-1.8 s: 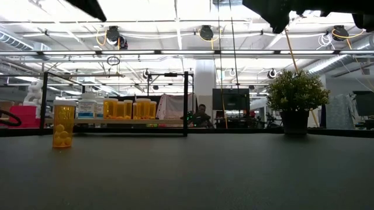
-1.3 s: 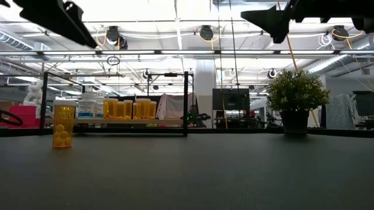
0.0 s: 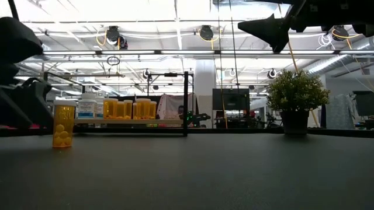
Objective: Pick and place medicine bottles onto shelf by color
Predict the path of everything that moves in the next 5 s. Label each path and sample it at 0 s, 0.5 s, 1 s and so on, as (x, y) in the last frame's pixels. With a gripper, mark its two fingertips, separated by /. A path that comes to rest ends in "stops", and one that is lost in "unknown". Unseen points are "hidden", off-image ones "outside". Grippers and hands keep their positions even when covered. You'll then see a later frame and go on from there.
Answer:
amber pill bottle with white cap: (63, 124) (65, 122) (67, 121) (83, 113) (111, 94) (120, 94) (122, 96) (125, 92) (134, 83) (132, 87) (140, 77)
left gripper: (29, 128)/(54, 127) (45, 133)/(60, 131) (61, 138)/(66, 134) (81, 131)/(83, 126) (111, 111)/(112, 109) (122, 110)/(121, 108) (124, 111)/(123, 109) (127, 107)/(126, 106) (136, 98)/(134, 97) (133, 101)/(131, 101) (135, 102)/(129, 100)
right gripper: (244, 0)/(238, 25) (244, 0)/(238, 26) (243, 1)/(238, 27) (201, 11)/(206, 36) (133, 31)/(146, 52) (119, 58)/(131, 73) (119, 67)/(131, 79) (114, 60)/(128, 72) (119, 67)/(135, 73) (122, 72)/(132, 75) (131, 61)/(140, 64)

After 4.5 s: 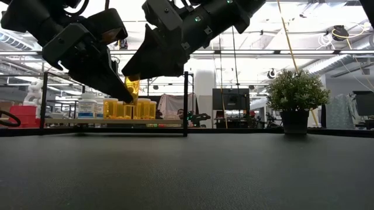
amber pill bottle with white cap: (132, 87) (140, 77) (143, 66) (143, 56) (145, 49) (150, 55) stops
left gripper: (133, 101)/(131, 101) (135, 102)/(129, 100) (139, 93)/(131, 89) (145, 82)/(133, 74) (149, 73)/(135, 63) (147, 76)/(134, 65) (146, 78)/(133, 67) stops
right gripper: (122, 72)/(132, 75) (131, 61)/(140, 64) (136, 50)/(145, 57) (139, 40)/(149, 50) (144, 32)/(153, 47) (154, 40)/(159, 58) (156, 43)/(160, 58) stops

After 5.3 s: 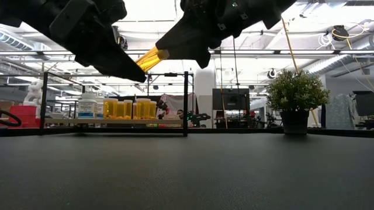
amber pill bottle with white cap: (151, 58) (166, 55) (168, 58) (169, 71) (172, 81) (175, 89) (173, 87) (170, 83) (166, 78) (161, 73) (160, 71)
left gripper: (145, 80)/(133, 68) (133, 77)/(134, 71) (127, 90)/(129, 86) (124, 103)/(126, 100) (143, 83)/(145, 81) (160, 66)/(161, 64) (164, 77)/(165, 75) (157, 75)/(159, 73) (155, 74)/(154, 73) stops
right gripper: (156, 45)/(163, 58) (170, 42)/(175, 51) (170, 49)/(175, 55) (169, 65)/(173, 68) (172, 75)/(176, 77) (175, 84)/(178, 85) (172, 82)/(176, 83) (171, 77)/(174, 78) (166, 71)/(170, 73) (162, 67)/(165, 68) (160, 65)/(164, 66)

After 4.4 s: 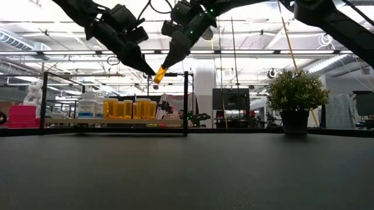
amber pill bottle with white cap: (161, 73) (160, 72) (159, 70) (158, 68) (160, 59) (160, 33) (162, 11) (168, 9) (175, 7) (179, 8) (180, 12)
left gripper: (155, 75)/(151, 75) (156, 75)/(152, 75) (158, 76)/(154, 75) (159, 75)/(156, 75) (161, 67)/(158, 67) (163, 40)/(160, 42) (166, 17)/(163, 21) (174, 13)/(170, 19) (182, 9)/(177, 17) (186, 10)/(180, 17) (185, 16)/(180, 21)
right gripper: (162, 67)/(165, 68) (160, 65)/(164, 66) (159, 63)/(163, 64) (158, 60)/(162, 61) (158, 53)/(162, 54) (156, 53)/(158, 48) (157, 50)/(157, 41) (165, 39)/(167, 33) (173, 29)/(177, 24) (178, 24)/(183, 20) (178, 28)/(182, 23)

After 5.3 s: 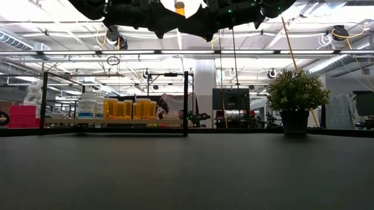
amber pill bottle with white cap: (180, 13) (180, 11) (180, 13) (180, 16) (181, 19) (181, 22) (182, 26) (183, 28) (184, 30) stops
left gripper: (186, 17)/(181, 22) (182, 16)/(179, 24) (176, 17)/(176, 26) (161, 6)/(160, 14) (163, 7)/(163, 12) (171, 11)/(172, 15) (177, 15)/(179, 17) (179, 17)/(181, 18) (181, 19)/(183, 20) (181, 20)/(184, 20) (184, 28)/(185, 26)
right gripper: (178, 29)/(182, 23) (178, 28)/(178, 22) (178, 28)/(178, 24) (179, 30)/(179, 26) (180, 34)/(180, 30) (181, 37)/(181, 33) (182, 40)/(182, 36) (183, 42)/(183, 38) (183, 44)/(184, 40) stops

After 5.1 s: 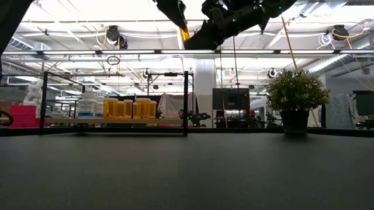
amber pill bottle with white cap: (184, 32) (185, 32) (179, 43) (173, 55) (171, 82) (172, 96) (171, 106) (168, 111) stops
left gripper: (185, 30)/(186, 28) (185, 30)/(186, 28) (179, 41)/(180, 40) (173, 53)/(175, 52) (171, 79)/(172, 78) (172, 95)/(174, 94) (171, 104)/(172, 103) (168, 110)/(169, 109) (168, 110)/(169, 109) (170, 88)/(172, 87) (162, 47)/(164, 46)
right gripper: (184, 46)/(185, 41) (184, 47)/(185, 41) (197, 46)/(198, 44) (210, 45)/(212, 46) (220, 49)/(221, 51) (221, 54)/(223, 56) (222, 55)/(223, 58) (222, 55)/(223, 58) (222, 55)/(223, 58) (221, 54)/(223, 57) (218, 48)/(221, 53)

